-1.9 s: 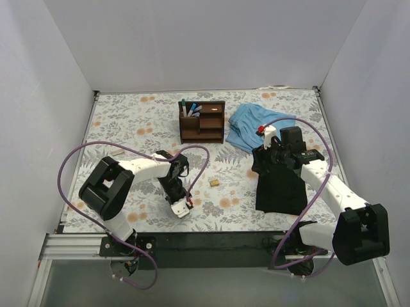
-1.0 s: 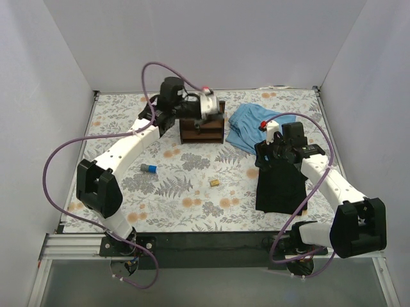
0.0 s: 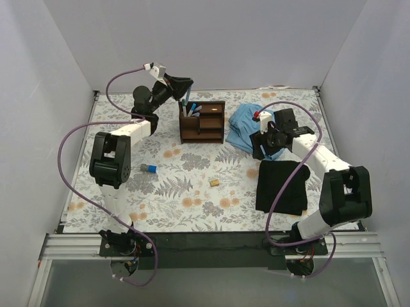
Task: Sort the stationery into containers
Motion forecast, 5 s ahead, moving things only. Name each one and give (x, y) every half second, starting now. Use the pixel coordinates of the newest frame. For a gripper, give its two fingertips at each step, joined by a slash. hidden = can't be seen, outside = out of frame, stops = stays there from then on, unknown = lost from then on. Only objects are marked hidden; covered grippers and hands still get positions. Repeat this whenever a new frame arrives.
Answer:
light blue pen: (187, 97) (189, 105) (190, 109) stops
blue-capped glue bottle: (149, 168) (149, 168) (149, 168) (149, 168) (149, 168) (149, 168) (149, 168) (149, 168) (151, 156) (161, 129) (192, 120)
robot's left gripper: (191, 79)/(193, 80) (191, 85)/(193, 87) (187, 90)/(191, 93) (146, 68)/(163, 80) (146, 130)/(154, 150) (161, 162)/(158, 177) (159, 162)/(156, 175) (159, 164)/(156, 175) (155, 164)/(155, 169) (177, 119)/(178, 125) (201, 105)/(204, 111)
robot's right gripper: (254, 156)/(265, 149) (253, 156)/(264, 149) (248, 153)/(259, 145) (239, 153)/(248, 144) (236, 154)/(243, 142) (235, 154)/(242, 143) (237, 158)/(244, 146) (237, 159)/(244, 148) (238, 158)/(245, 147) (241, 156)/(249, 145) (255, 148)/(266, 139)

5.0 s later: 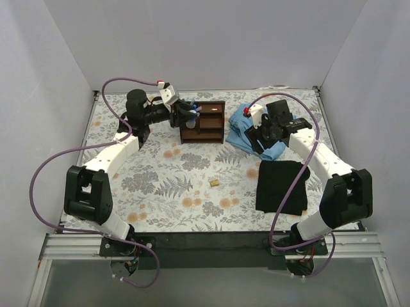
blue-capped glue bottle: (191, 120) (210, 114) (214, 116) (216, 117) stops
robot's left gripper: (195, 108)/(198, 115) (212, 103)/(216, 110) (215, 109)/(218, 115) (218, 109)/(220, 115) (218, 108)/(221, 114) (216, 103)/(221, 114) (184, 62)/(199, 78) (139, 115)/(148, 117) (138, 134)/(146, 134) (142, 138)/(150, 138) (143, 142)/(151, 142)
robot's right gripper: (253, 149)/(264, 140) (256, 153)/(267, 144) (254, 153)/(265, 144) (253, 155)/(264, 147) (253, 156)/(264, 147) (253, 156)/(264, 147) (249, 149)/(259, 139) (236, 159)/(240, 150) (228, 191)/(228, 181) (217, 184)/(215, 174) (217, 186)/(214, 177)

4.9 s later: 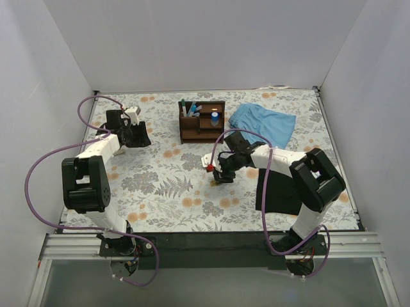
small yellow eraser: (215, 183) (215, 183) (215, 181) (213, 171) (215, 151) (218, 139) (218, 137) (218, 135) (218, 135) hidden hidden
robot's right gripper: (216, 184)/(213, 174) (218, 187)/(215, 177) (218, 185)/(216, 181) (217, 171)/(217, 171) (217, 156)/(217, 156) (222, 142)/(222, 142) (221, 137)/(221, 137) (220, 137)/(220, 137) (221, 135)/(221, 135) (211, 140)/(211, 140) (217, 137)/(217, 137)

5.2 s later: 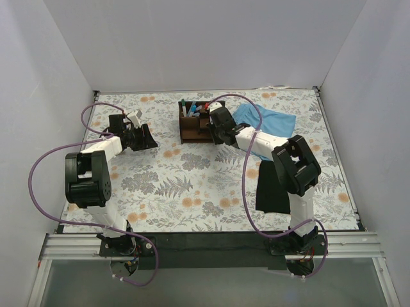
robot's left gripper: (150, 146)/(157, 145) (150, 146)/(157, 145) (107, 135)/(125, 139) (100, 151)/(108, 162) (111, 150)/(115, 160) (113, 148)/(116, 156) (115, 150)/(116, 156) (118, 154)/(118, 159) (122, 158)/(124, 165) (121, 156)/(127, 162) (122, 158)/(130, 161)
robot's right gripper: (218, 136)/(218, 136) (219, 136)/(219, 136) (210, 139)/(223, 130) (216, 150)/(225, 140) (217, 153)/(224, 143) (216, 149)/(223, 139) (217, 148)/(224, 138) (219, 146)/(226, 137) (222, 148)/(230, 138) (225, 152)/(233, 143) (227, 151)/(234, 142)

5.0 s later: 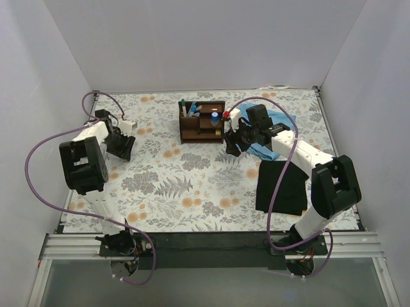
long off-white eraser: hidden hidden hidden hidden (192, 130) hidden hidden hidden hidden (205, 133) (204, 133)
robot's left gripper: (122, 158)/(130, 161) (122, 161)/(127, 162) (131, 164)/(135, 165) (168, 152)/(172, 152) (192, 140)/(196, 140) (200, 145)/(204, 146) (204, 145)/(208, 147) (205, 138)/(209, 140) (200, 138)/(205, 139) stops
robot's right gripper: (227, 151)/(234, 142) (227, 152)/(235, 142) (235, 144)/(245, 135) (246, 138)/(257, 131) (248, 146)/(258, 141) (231, 156)/(239, 150) stops

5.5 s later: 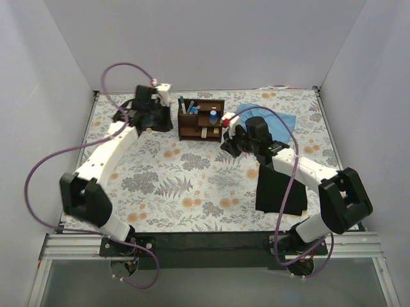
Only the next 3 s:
robot's left gripper: (171, 127)/(172, 127) (127, 150)/(128, 150) (130, 149)/(131, 149) (131, 149)/(132, 148) (133, 149)/(134, 149) (135, 145)/(143, 143) (145, 142)/(163, 143)
robot's right gripper: (221, 146)/(221, 146) (200, 147)/(200, 147) (201, 142)/(201, 142) (205, 135)/(205, 135) (204, 134)/(204, 134) (211, 139)/(223, 126) (259, 132)/(280, 125)

